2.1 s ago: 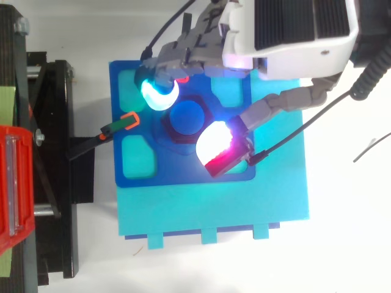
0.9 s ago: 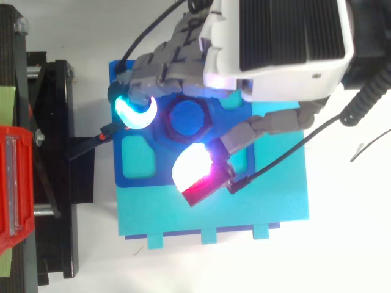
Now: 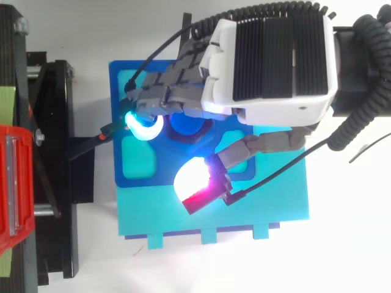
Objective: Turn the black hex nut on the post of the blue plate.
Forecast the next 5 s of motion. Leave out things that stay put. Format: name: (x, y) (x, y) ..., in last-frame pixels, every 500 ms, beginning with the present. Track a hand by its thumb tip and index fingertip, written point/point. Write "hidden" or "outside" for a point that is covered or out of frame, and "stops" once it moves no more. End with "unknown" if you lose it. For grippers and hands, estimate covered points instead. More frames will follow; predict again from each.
robot hand: (189, 182)/(145, 129) (196, 170)/(152, 119) (204, 153)/(155, 105) (205, 143)/(155, 95) (197, 154)/(148, 102) (190, 171)/(143, 116) (187, 177)/(142, 123) (191, 171)/(145, 120) (199, 161)/(148, 117) (204, 155)/(148, 116) (205, 154)/(149, 116)

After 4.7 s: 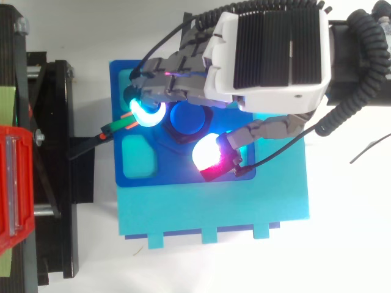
robot hand: (205, 154)/(148, 116) (206, 154)/(149, 116) (209, 151)/(149, 116) (211, 149)/(149, 116) (211, 151)/(149, 116) (206, 167)/(145, 119) (199, 191)/(138, 125) (285, 191)/(207, 112) (362, 190)/(265, 101) (390, 187)/(282, 100) (390, 191)/(283, 98)

